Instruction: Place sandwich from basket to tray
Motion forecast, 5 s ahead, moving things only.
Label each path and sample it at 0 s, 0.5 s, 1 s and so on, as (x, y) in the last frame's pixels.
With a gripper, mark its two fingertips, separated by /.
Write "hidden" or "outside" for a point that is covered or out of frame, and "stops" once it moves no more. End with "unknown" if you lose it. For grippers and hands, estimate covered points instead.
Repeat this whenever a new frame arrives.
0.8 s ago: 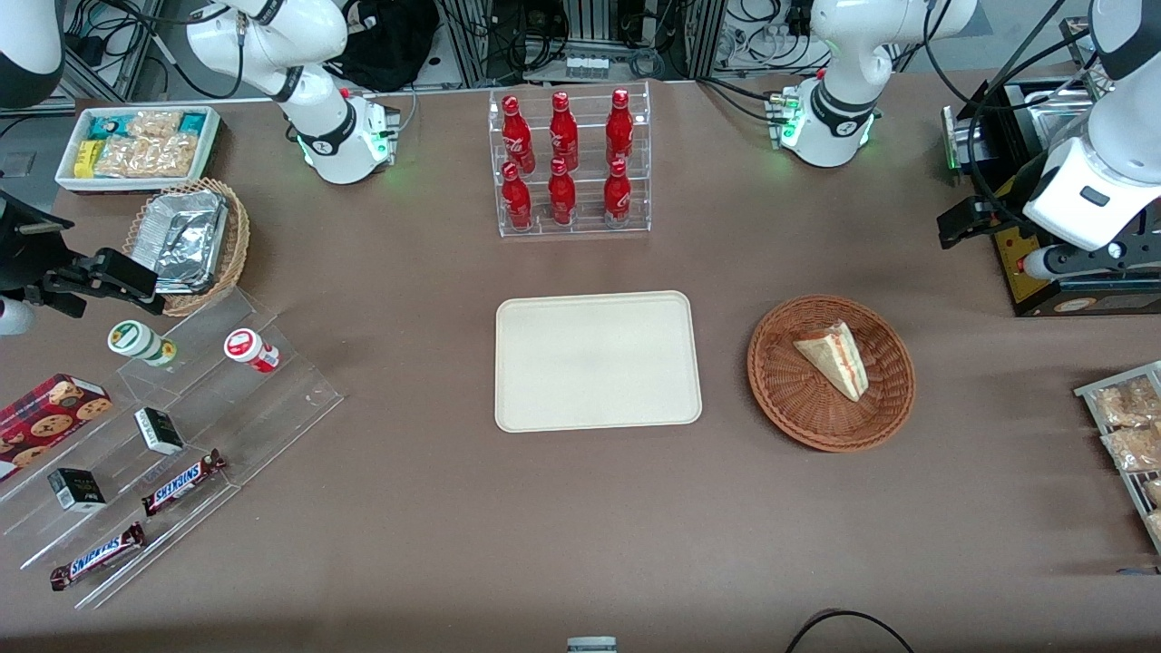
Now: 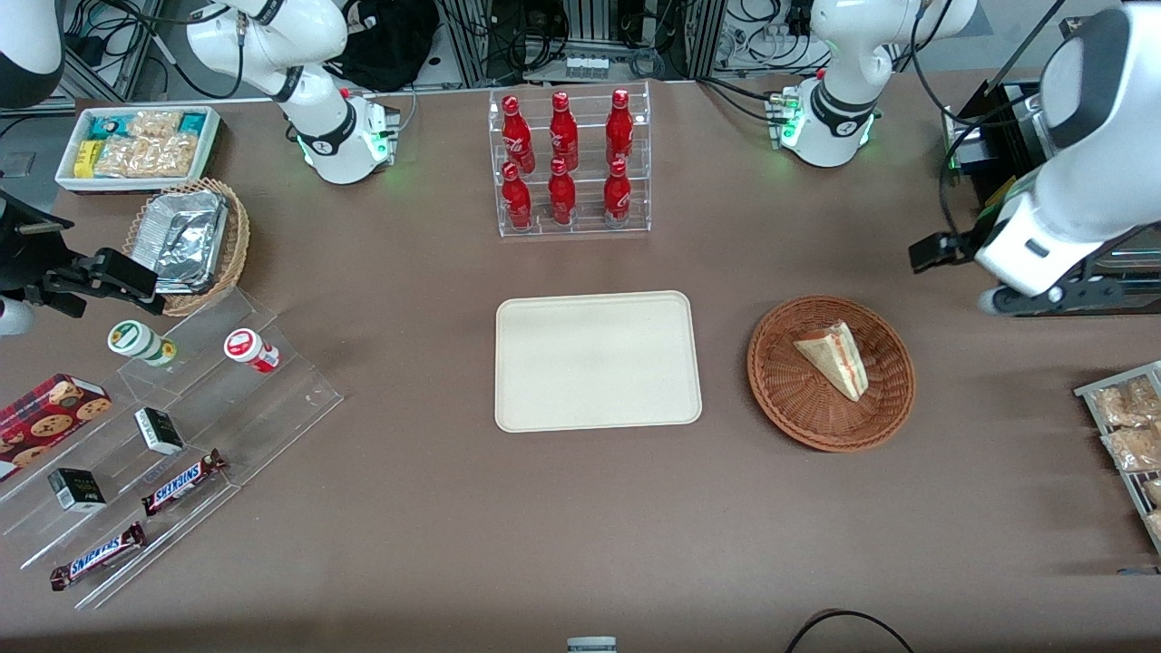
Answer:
triangular sandwich: (835, 359) (835, 359) (835, 359) (835, 359) (835, 359) (836, 362) (836, 363) (838, 368) (800, 369) (747, 366) (684, 365)
gripper: (916, 268)/(984, 261) (873, 307)/(932, 303) (850, 326)/(904, 321) (831, 340)/(879, 322) (824, 345)/(862, 318) (822, 350)/(852, 317) (816, 351)/(844, 320) (826, 351)/(835, 341) (834, 342)/(840, 337) (767, 327)/(775, 324) (680, 334)/(687, 332)

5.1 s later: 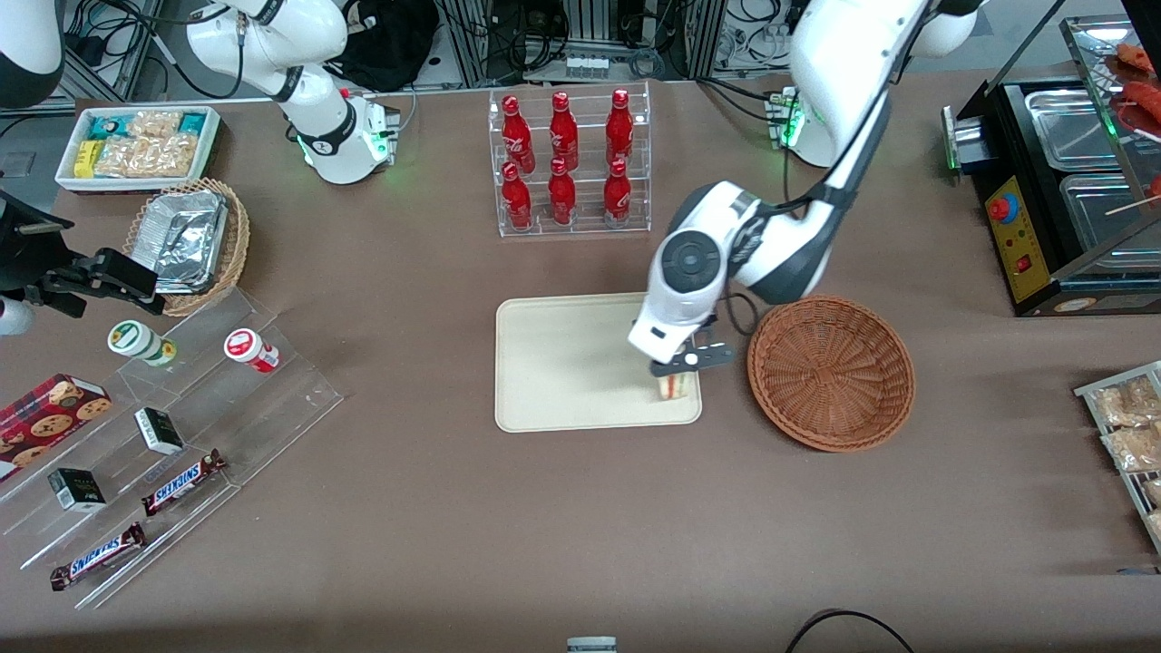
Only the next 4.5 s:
triangular sandwich: (669, 365) (620, 366) (601, 361) stops
gripper: (670, 335)/(677, 333) (614, 339)/(621, 338) (595, 334)/(602, 332) (590, 332)/(596, 330) (574, 338)/(602, 330) (564, 330)/(615, 314) (614, 336)/(667, 319) (698, 346)/(756, 327) (786, 326)/(848, 311) (865, 289)/(932, 278)

